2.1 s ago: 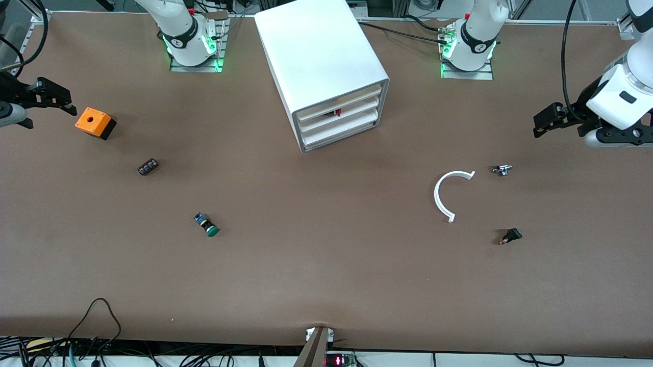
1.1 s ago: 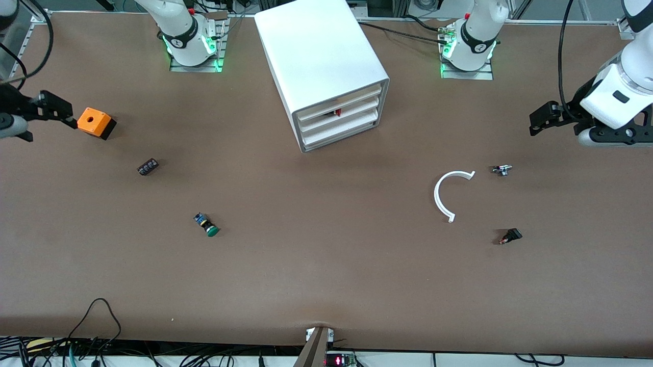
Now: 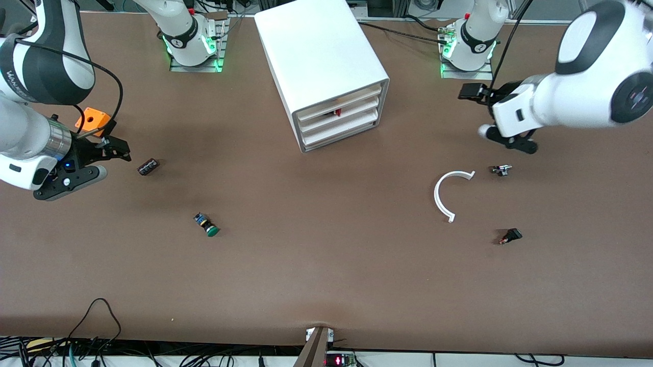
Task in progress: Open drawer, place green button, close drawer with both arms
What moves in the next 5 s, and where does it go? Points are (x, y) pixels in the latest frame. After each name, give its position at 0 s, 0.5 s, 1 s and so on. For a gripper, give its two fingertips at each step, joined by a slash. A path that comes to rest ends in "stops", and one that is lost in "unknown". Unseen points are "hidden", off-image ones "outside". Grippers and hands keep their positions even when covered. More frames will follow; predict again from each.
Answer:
white drawer: (323, 100) (323, 100) (323, 100) (323, 100) (323, 100) (323, 100) (323, 100) (323, 100) (329, 108) (341, 125) (349, 137)
robot's left gripper: (459, 95)/(489, 107) (430, 110)/(445, 127) (410, 126)/(420, 144) (389, 142)/(394, 160) (374, 136)/(376, 152) (353, 124)/(354, 139) (347, 122)/(347, 130) (347, 125)/(347, 127) (354, 134)/(354, 137) (367, 155)/(368, 157) (376, 166)/(376, 168)
robot's right gripper: (93, 173)/(127, 159) (117, 186)/(147, 173) (135, 203)/(163, 191) (156, 210)/(181, 196) (170, 225)/(193, 207) (180, 229)/(201, 210) (180, 232)/(202, 213) (182, 232)/(204, 213) (184, 228)/(205, 210) stops

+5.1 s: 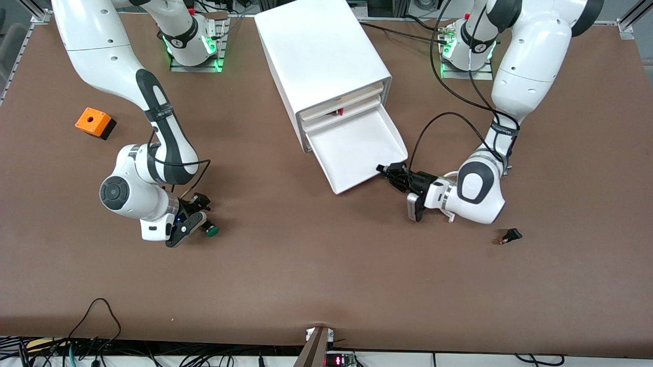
green push button: (207, 224) (207, 224) (207, 224) (207, 225) (204, 231) (202, 237) (219, 231) (262, 207) (302, 182) (324, 164) (346, 147)
robot's left gripper: (377, 168)/(378, 171) (384, 175)/(386, 181) (397, 168)/(408, 182) (430, 171)/(452, 184) (476, 171)/(506, 187) (505, 155)/(544, 170) (538, 145)/(578, 156) (534, 149)/(575, 154) (549, 153)/(590, 158) (543, 145)/(584, 149) (543, 142)/(584, 146)
robot's right gripper: (186, 227)/(206, 209) (191, 226)/(207, 211) (196, 224)/(207, 214) (198, 223)/(205, 216) (196, 229)/(203, 222) (187, 238)/(195, 231) (205, 236)/(213, 227) (250, 211)/(256, 200) (298, 181)/(300, 170) (323, 160)/(323, 150) (336, 157)/(333, 148)

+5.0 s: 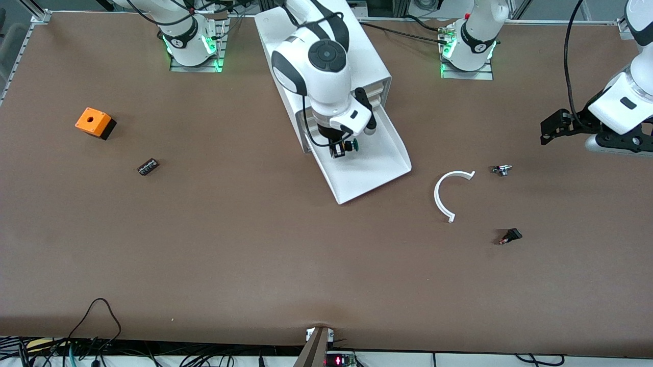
green push button: (346, 147) (355, 152) (356, 160) (357, 164) (357, 164) (357, 164) (357, 164) (357, 164) (357, 164) (357, 163) (353, 156)
robot's left gripper: (543, 142)/(584, 146) (543, 143)/(584, 145) (543, 143)/(584, 144) (542, 142)/(583, 144) (540, 137)/(579, 136) (508, 138)/(541, 136) (469, 172)/(499, 169) (407, 187)/(435, 180) (378, 205)/(402, 195) (368, 201)/(391, 191) (365, 188)/(389, 179)
robot's right gripper: (336, 157)/(333, 148) (349, 162)/(345, 153) (348, 169)/(345, 160) (353, 175)/(347, 159) (350, 176)/(343, 151) (322, 177)/(327, 148) (236, 195)/(266, 172) (191, 199)/(225, 189) (104, 204)/(139, 204) (76, 186)/(112, 186) (55, 172)/(91, 172)

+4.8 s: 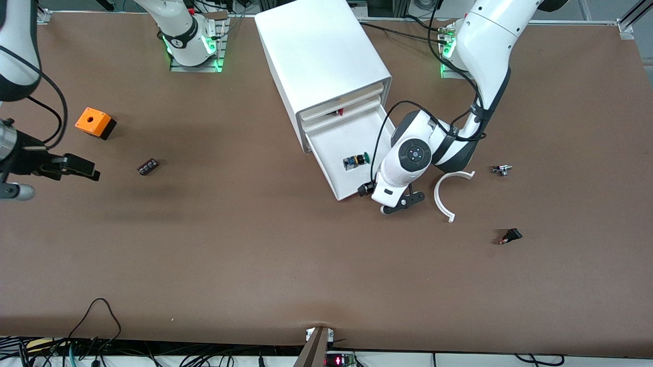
green push button: (356, 161) (348, 146) (339, 131) (334, 122) hidden hidden hidden hidden hidden hidden hidden
white drawer: (353, 145) (344, 130) (334, 114) (327, 104) stops
robot's left gripper: (366, 191)/(390, 182) (358, 176)/(383, 168) (346, 160)/(371, 153) (338, 149)/(363, 143) (333, 141)/(358, 136) (329, 137)/(353, 132) (341, 155)/(366, 148) (381, 165)/(412, 160) (439, 167)/(476, 168) (507, 166)/(547, 172) (538, 136)/(579, 141)
robot's right gripper: (61, 176)/(96, 177) (49, 155)/(88, 154) (25, 145)/(66, 141) (19, 145)/(63, 137) (25, 145)/(67, 133) (18, 135)/(62, 122) (26, 132)/(69, 119) (30, 129)/(72, 117) stops

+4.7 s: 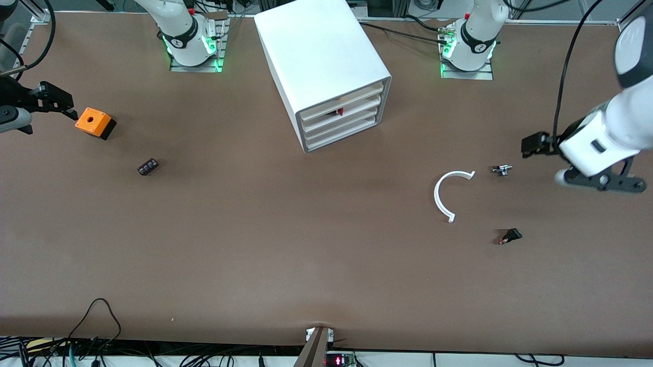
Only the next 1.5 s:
robot's left gripper: (525, 154)/(566, 159) (544, 132)/(586, 137) (543, 132)/(586, 136) (538, 132)/(581, 136)

